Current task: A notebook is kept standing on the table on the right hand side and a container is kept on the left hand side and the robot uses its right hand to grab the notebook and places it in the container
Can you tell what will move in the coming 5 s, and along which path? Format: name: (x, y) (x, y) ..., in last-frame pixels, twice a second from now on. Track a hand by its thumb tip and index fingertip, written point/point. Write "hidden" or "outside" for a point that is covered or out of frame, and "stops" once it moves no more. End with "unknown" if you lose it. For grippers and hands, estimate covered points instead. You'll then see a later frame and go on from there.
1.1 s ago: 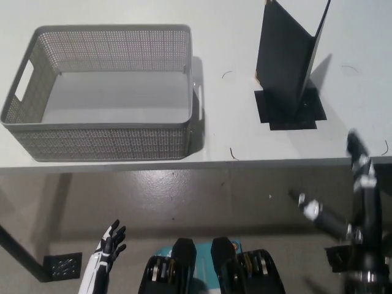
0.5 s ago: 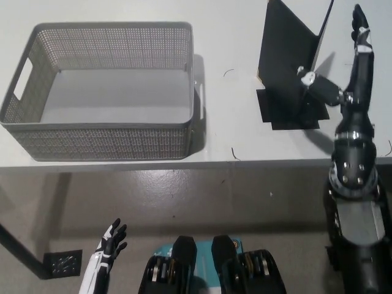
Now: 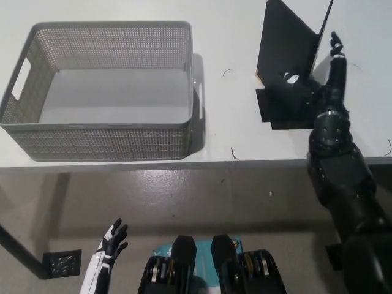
black notebook: (292, 56) (306, 43) (321, 22) (277, 2) (153, 18) (133, 47) (135, 105) (137, 105) (137, 105) (136, 107) (134, 108)
left robot hand: (121, 219)/(127, 225) (123, 218)/(129, 224) (124, 218)/(131, 224) (125, 221)/(132, 227) (128, 224)/(134, 231) (134, 225)/(139, 232) (134, 225)/(140, 232) (135, 227)/(140, 234) (135, 231)/(140, 237) (136, 226)/(141, 232) (138, 216)/(143, 222)
right robot hand: (282, 75)/(333, 32) (295, 52)/(325, 36) (314, 23)/(328, 28) (281, 0)/(299, 0) (155, 9)/(184, 5) (129, 39)/(155, 29) (121, 42)/(151, 2) (127, 28)/(171, 0) (208, 99)/(256, 47) (273, 183)/(326, 135) (296, 223)/(343, 162)

